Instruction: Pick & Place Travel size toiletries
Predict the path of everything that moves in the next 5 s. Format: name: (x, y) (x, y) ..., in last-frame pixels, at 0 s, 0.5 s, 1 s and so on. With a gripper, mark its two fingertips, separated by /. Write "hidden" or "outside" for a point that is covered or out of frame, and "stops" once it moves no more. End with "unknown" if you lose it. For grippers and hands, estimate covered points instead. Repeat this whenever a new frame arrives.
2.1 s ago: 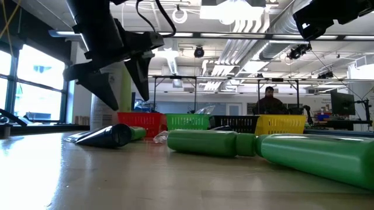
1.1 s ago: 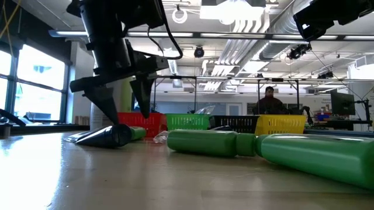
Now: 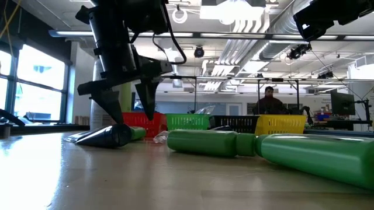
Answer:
small green bottle: (131, 134) (131, 134) (131, 134) (131, 134) (131, 134) (131, 134) (132, 134) (133, 134) (134, 134) (137, 133) (139, 133)
robot's left gripper: (121, 125)/(148, 121) (120, 129)/(147, 127) (118, 133)/(144, 132) (118, 134)/(145, 133) (117, 138)/(144, 138) (117, 138)/(143, 139) (117, 139)/(137, 140) (117, 139)/(137, 140) (118, 138)/(137, 139) (124, 135)/(136, 135) (122, 136)/(133, 136)

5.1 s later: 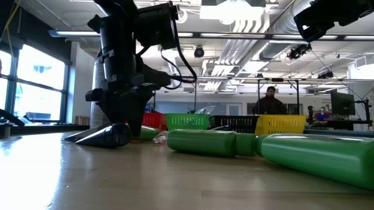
small green bottle: (139, 133) (171, 89) (201, 54) (219, 57) (229, 54) (236, 47) (240, 40) (243, 35) (245, 29) (246, 26) (246, 26)
robot's left gripper: (122, 135)/(133, 135) (155, 96)/(161, 93) (202, 43)/(208, 38) (217, 62)/(224, 57) (224, 61)/(230, 57) (229, 58)/(235, 53) (234, 50)/(239, 44) (236, 48)/(241, 40) (242, 39)/(246, 29) stops
robot's right gripper: (295, 19)/(295, 19) (296, 18)/(296, 18) (301, 15)/(301, 15) (278, 27)/(278, 27) (278, 74)/(278, 74) (269, 62)/(269, 62) (267, 50)/(267, 51) (264, 41)/(262, 55) (256, 17)/(248, 37) (245, 9)/(236, 31) (241, 10)/(235, 24)

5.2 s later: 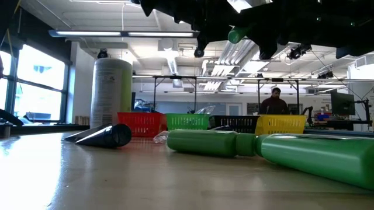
small green bottle: (246, 26) (246, 26) (246, 26) (246, 26) (246, 27) (246, 28) (245, 34) (250, 44) (264, 56) (274, 76) (277, 95)
robot's left gripper: (242, 39)/(246, 30) (242, 40)/(245, 30) (242, 39)/(246, 30) (241, 40)/(245, 31) (239, 44)/(247, 28) (239, 44)/(246, 29) (232, 43)/(237, 32) (194, 38)/(195, 28) (155, 42)/(152, 32) (151, 45)/(147, 34) (151, 45)/(148, 34)
robot's right gripper: (240, 12)/(236, 23) (240, 13)/(236, 23) (240, 13)/(236, 24) (240, 14)/(236, 24) (240, 14)/(236, 24) (240, 14)/(236, 25) (237, 24)/(235, 33) (236, 36)/(236, 45) (252, 51)/(257, 58) (264, 73)/(271, 78) (265, 96)/(273, 101)

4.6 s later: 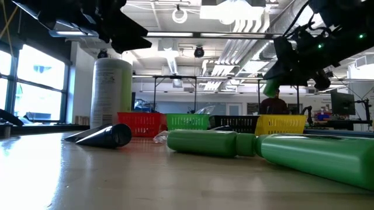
small green bottle: (276, 81) (278, 98) (281, 109) (282, 119) (282, 125) stops
robot's left gripper: (151, 45)/(148, 34) (151, 45)/(148, 34) (151, 45)/(148, 34) (151, 46)/(147, 35) (150, 48)/(146, 37) (150, 47)/(146, 37) (150, 48)/(146, 37) (152, 44)/(151, 30) (149, 47)/(148, 41) (146, 50)/(146, 47) (146, 49)/(146, 46)
robot's right gripper: (265, 78)/(272, 83) (266, 100)/(274, 104) (265, 100)/(277, 106) (255, 84)/(264, 90) (246, 56)/(249, 62) (248, 31)/(247, 39) (248, 32)/(247, 39) (248, 32)/(247, 39) (249, 32)/(248, 37) (244, 37)/(244, 38) (247, 60)/(247, 60)

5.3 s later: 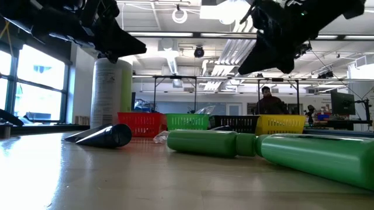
toothbrush in clear wrapper: hidden hidden hidden hidden hidden hidden hidden hidden hidden (279, 131) (267, 120)
robot's left gripper: (146, 50)/(145, 48) (145, 54)/(145, 52) (145, 55)/(144, 53) (143, 60)/(142, 58) (143, 60)/(142, 58) (142, 62)/(141, 60) (142, 63)/(141, 61) stops
robot's right gripper: (239, 73)/(239, 73) (235, 91)/(235, 91) (237, 104)/(237, 104) (252, 113)/(252, 113) (279, 123)/(281, 129) (298, 136)/(296, 139) (290, 150)/(290, 149) (291, 150)/(290, 150) (291, 150)/(290, 150) (287, 136)/(287, 136) (277, 126)/(277, 126)

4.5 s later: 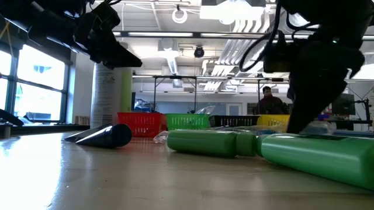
toothbrush in clear wrapper: (279, 131) (267, 120) (255, 105) (244, 80) (229, 70) (211, 64) (205, 68) (206, 81) (202, 102) (202, 103) (205, 109)
robot's right gripper: (287, 136)/(287, 136) (277, 126)/(277, 126) (267, 94)/(267, 94) (256, 76)/(256, 76) (237, 61)/(237, 61) (222, 51)/(222, 51) (209, 59)/(210, 59) (211, 76)/(211, 76) (208, 93)/(208, 93) (208, 94)/(208, 94) (204, 86)/(210, 88)

